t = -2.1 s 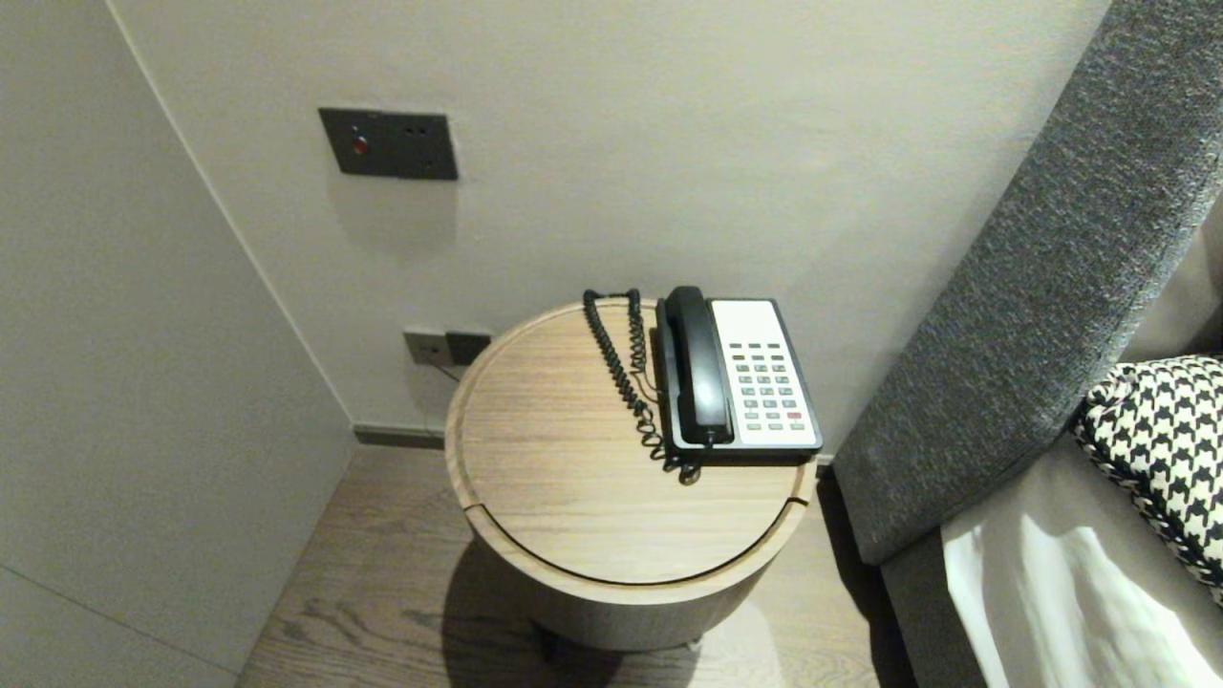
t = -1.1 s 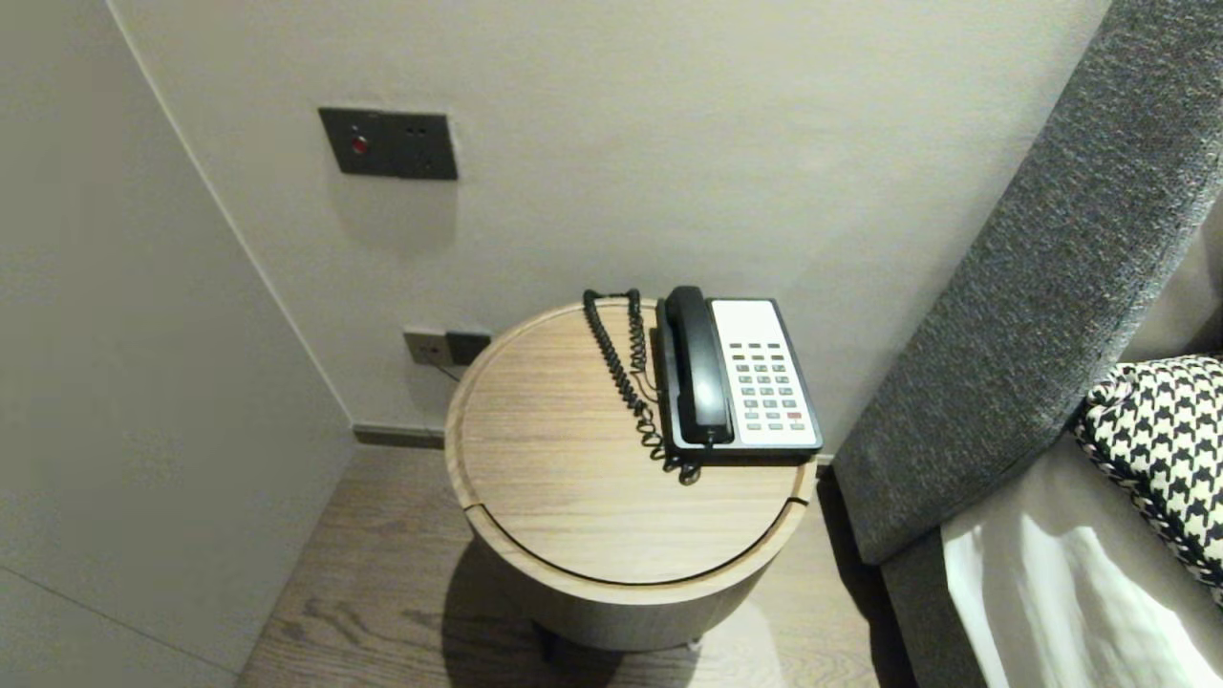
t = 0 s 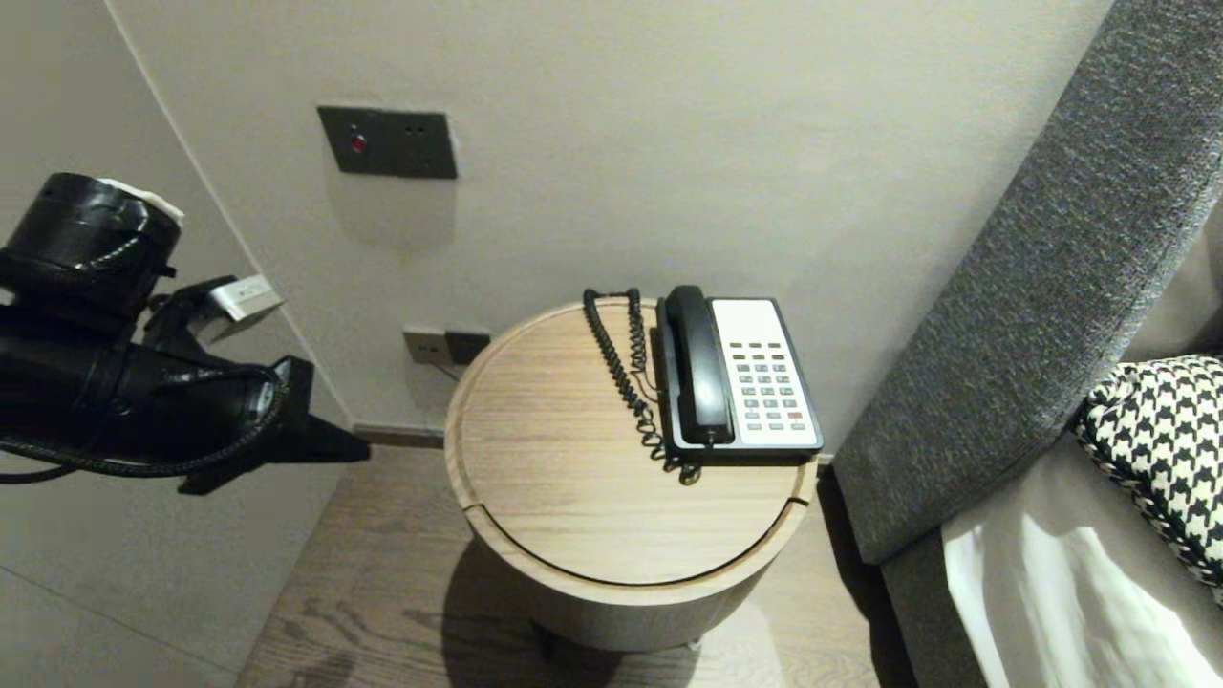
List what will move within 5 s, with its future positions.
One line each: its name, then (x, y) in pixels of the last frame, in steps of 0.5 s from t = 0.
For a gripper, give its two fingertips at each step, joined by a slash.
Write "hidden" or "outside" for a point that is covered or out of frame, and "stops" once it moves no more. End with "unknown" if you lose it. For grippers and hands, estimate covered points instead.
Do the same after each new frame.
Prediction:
curved wooden drawer: (633, 577) (633, 577) (633, 577) (633, 577) (636, 587) (640, 602) (645, 617) (647, 637) (648, 649) (648, 655) (648, 660)
round white device: hidden hidden hidden hidden hidden hidden (648, 591) (653, 629) (656, 656) (658, 667) (659, 679)
robot's left gripper: (368, 454)/(369, 454) (419, 484)/(420, 483) (477, 477)/(479, 476) (491, 500)/(492, 499) (494, 513)/(496, 513) (498, 536)/(499, 535) (501, 584)/(503, 583) (491, 641)/(493, 640) outside outside (481, 619)/(483, 619)

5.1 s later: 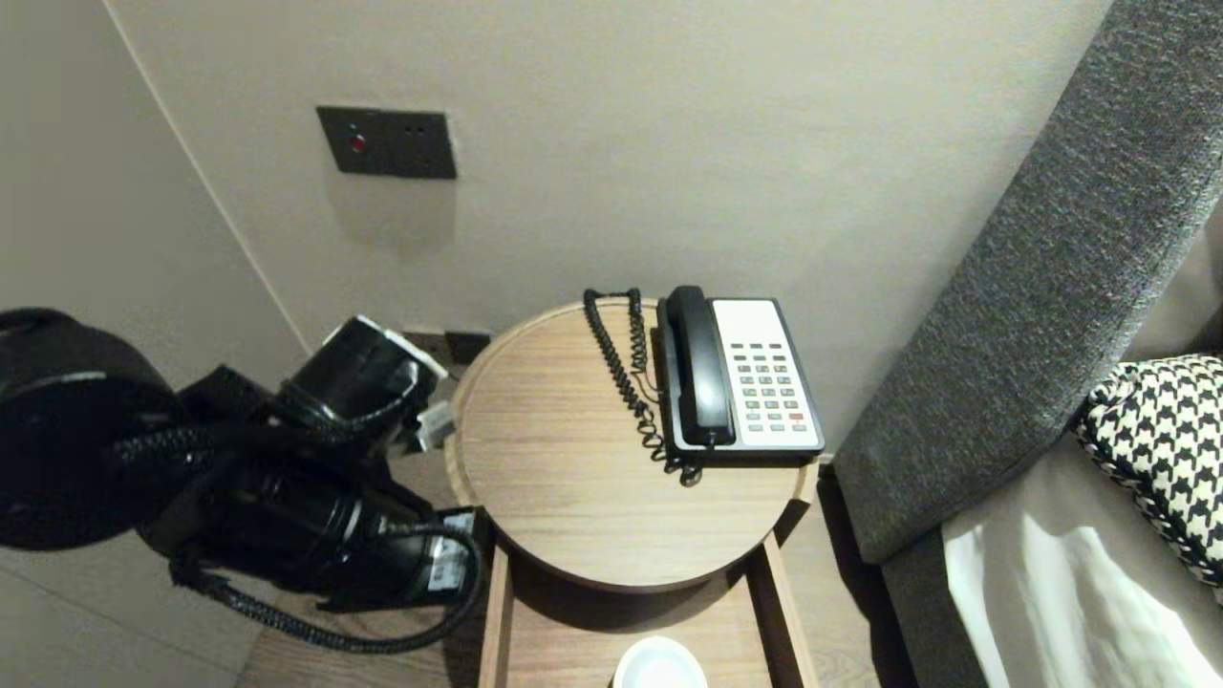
robot's left gripper: (481, 593)/(483, 592) (504, 522)/(506, 521) (605, 577)/(607, 576) (644, 638)/(647, 638) (633, 628)/(635, 628) (654, 652)/(656, 652) (630, 666)/(701, 674) (614, 673)/(720, 684) (619, 681)/outside (607, 683)/outside outside

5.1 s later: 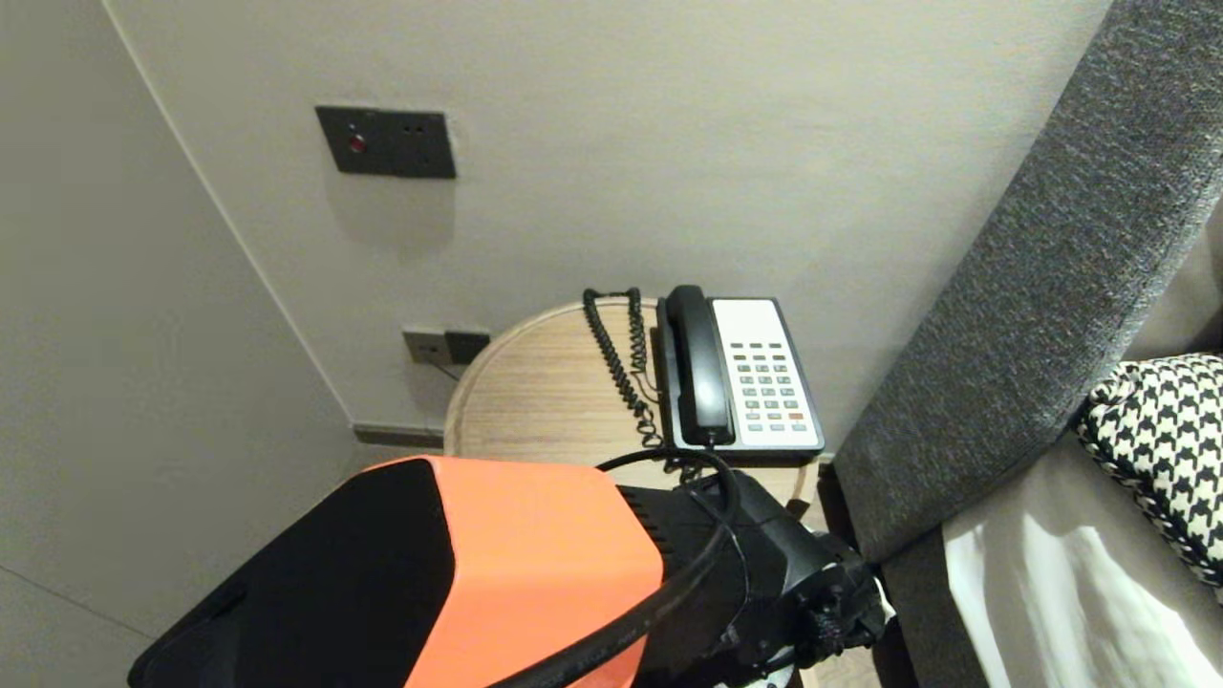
robot's left gripper: outside outside outside outside outside outside outside (621, 678)/outside (618, 658)/(722, 670) (564, 565)/(663, 561) (487, 495)/(574, 482)

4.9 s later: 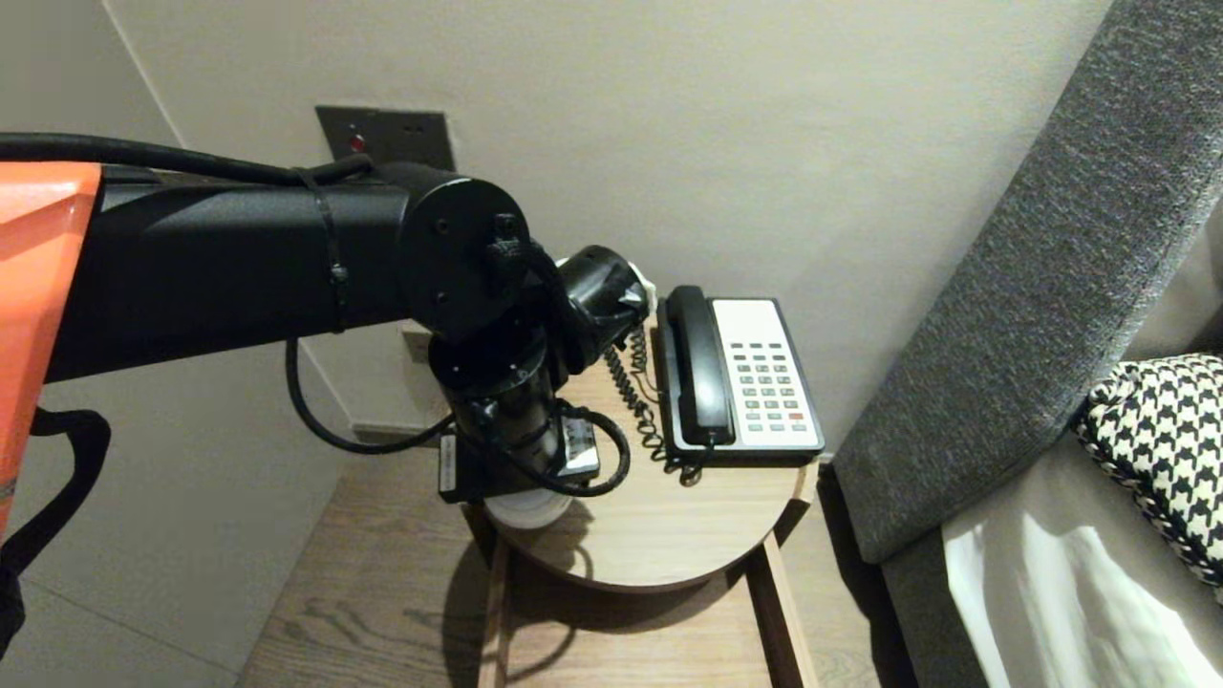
robot's left gripper: (490, 497)/(578, 483) (477, 496)/(564, 487) (485, 504)/(570, 496) (491, 505)/(574, 498) (497, 499)/(579, 492) (496, 498)/(585, 490) (488, 492)/(591, 482) (458, 474)/(579, 460) (357, 486)/(446, 474) (316, 672)/(320, 671) outside

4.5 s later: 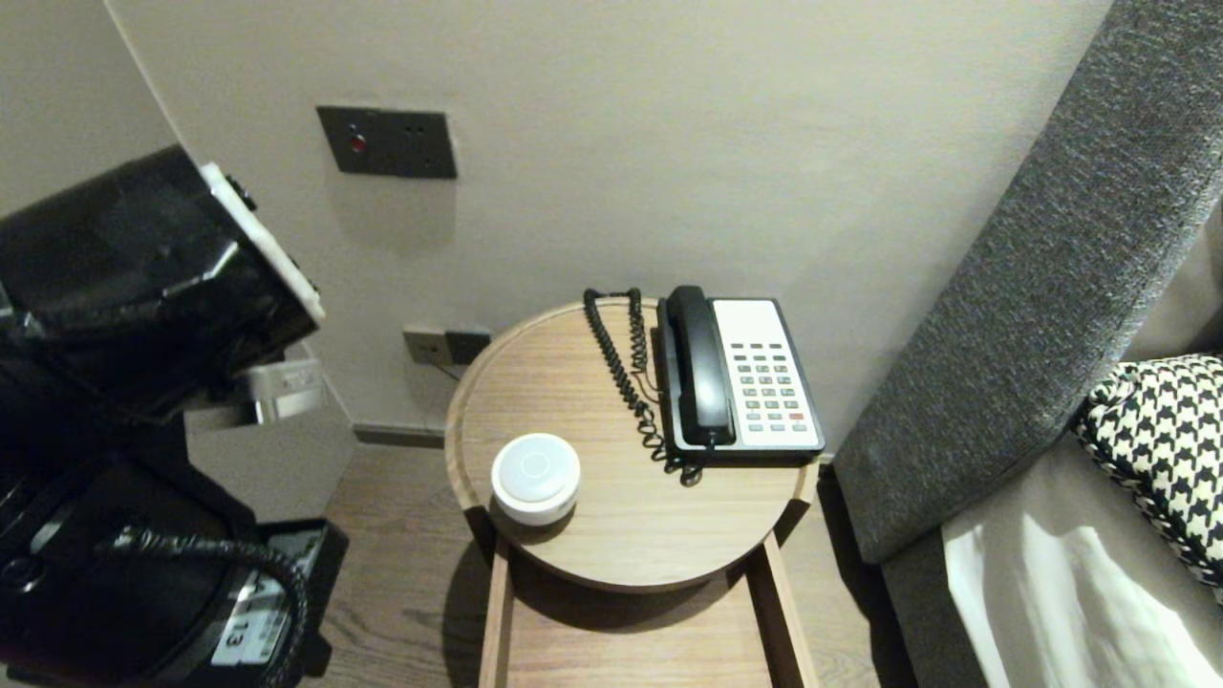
curved wooden drawer: (648, 661) (648, 661) (648, 661) (648, 661) (648, 661) (647, 653) (646, 635) (643, 617) (638, 599) (634, 582) (633, 577)
robot's left gripper: (319, 652)/(323, 652) outside outside outside outside outside outside (504, 645)/(506, 646) (500, 603)/(502, 603) (503, 570)/(505, 570) (504, 563)/(506, 563)

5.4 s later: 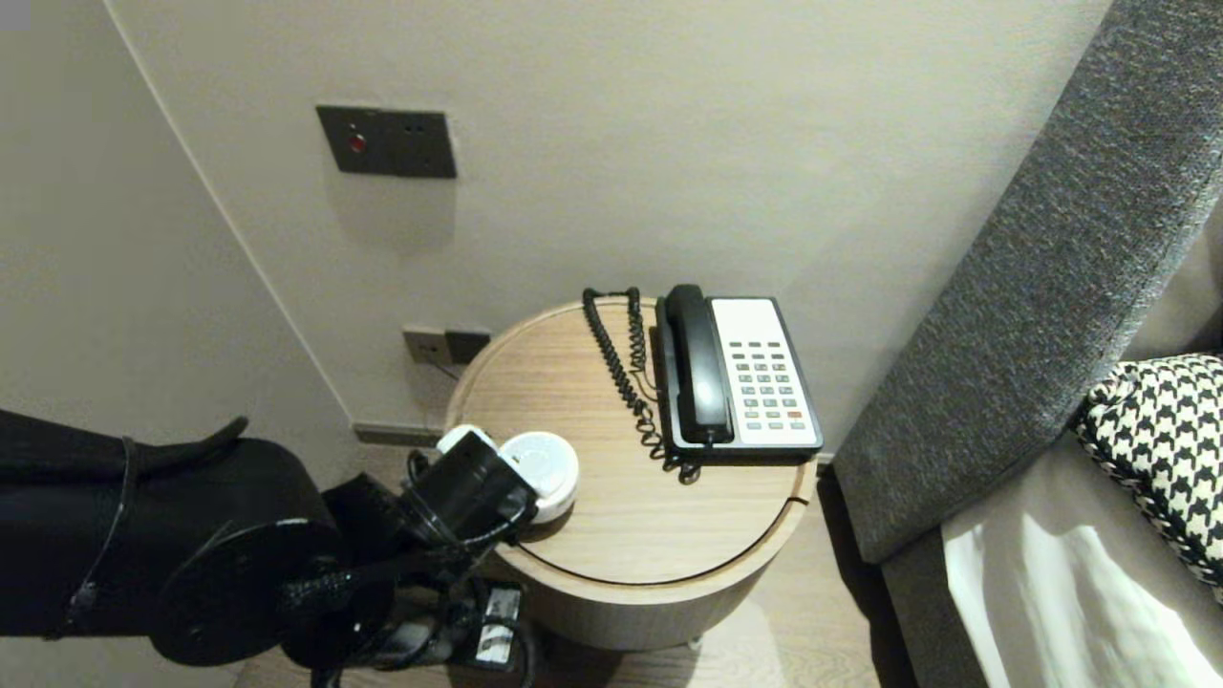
robot's left gripper: (486, 621)/(488, 621) (394, 675)/(396, 676) (246, 583)/(248, 582) (1, 596)/(5, 595) outside outside outside outside outside outside outside

